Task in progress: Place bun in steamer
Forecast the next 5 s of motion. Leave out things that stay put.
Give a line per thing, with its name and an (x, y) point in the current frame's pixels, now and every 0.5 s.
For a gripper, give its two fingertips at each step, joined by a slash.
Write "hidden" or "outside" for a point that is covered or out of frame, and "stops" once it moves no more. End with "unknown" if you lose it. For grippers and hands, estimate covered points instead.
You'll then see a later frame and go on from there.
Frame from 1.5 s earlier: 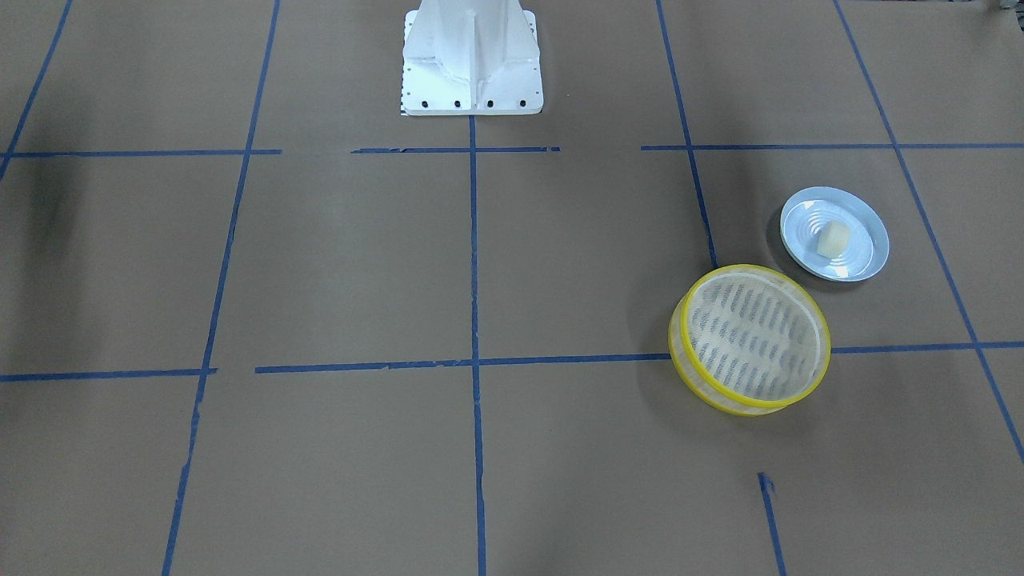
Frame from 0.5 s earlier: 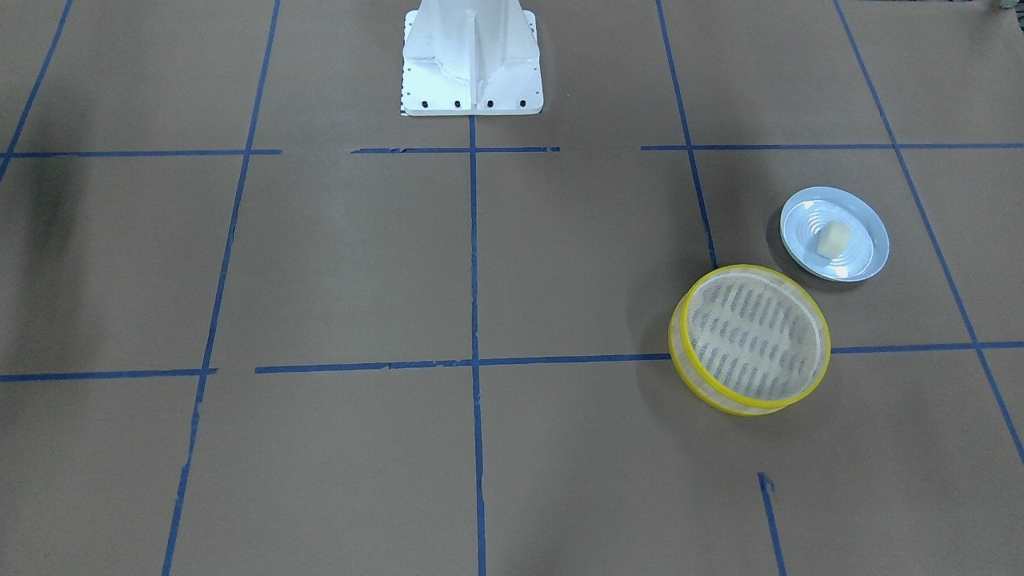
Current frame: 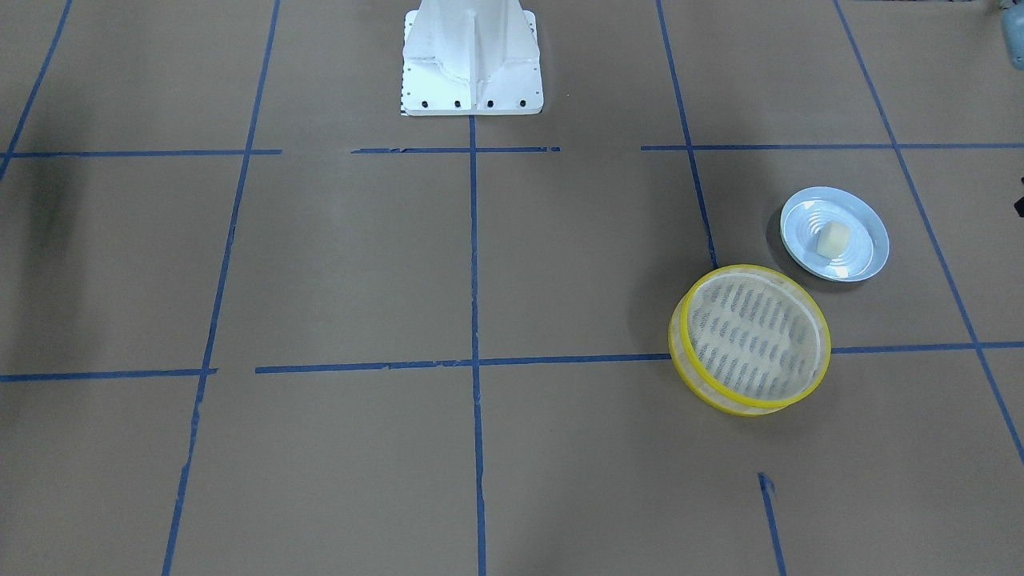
small white bun: (834, 240) (834, 240) (834, 240) (834, 240) (834, 240) (834, 240) (834, 241) (839, 242) (848, 237) (858, 232) (838, 254)
robot's left gripper: outside/(1017, 212) (964, 214)/(910, 218) (894, 224)/(844, 228) (869, 232)/(821, 235) (857, 233)/(809, 236) (852, 238)/(809, 241) (836, 242)/(818, 243) (831, 243)/(825, 243) (830, 237)/(823, 237) (847, 223)/(839, 224) (849, 254)/(839, 255)

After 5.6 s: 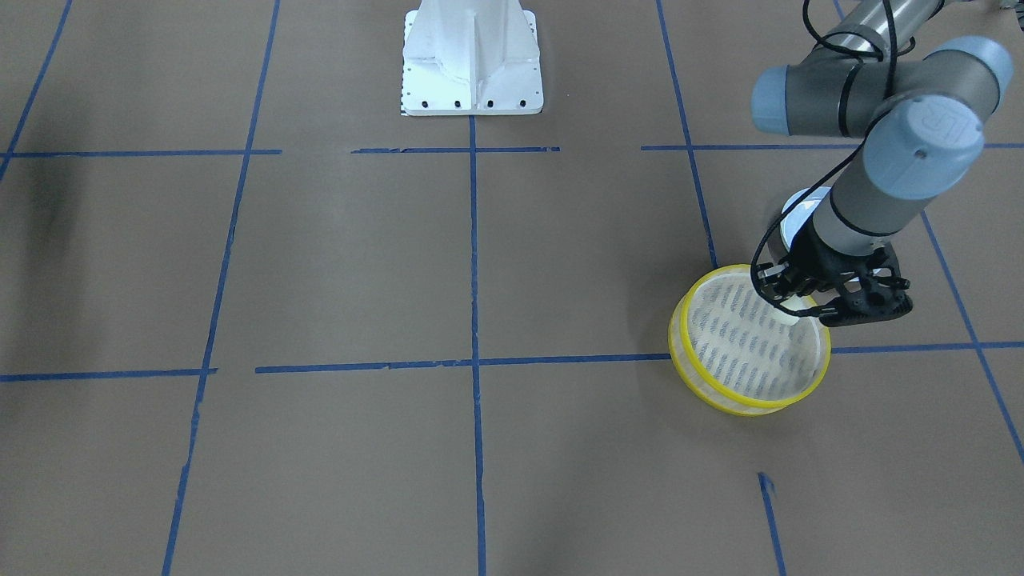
small white bun: (800, 293) (782, 305) (764, 317) (750, 326) stops
robot's left gripper: (787, 301)/(777, 302) (766, 321)/(750, 322) (764, 323)/(740, 325) (783, 321)/(731, 325) (865, 294)/(796, 295) outside/(1006, 234) outside outside outside stops

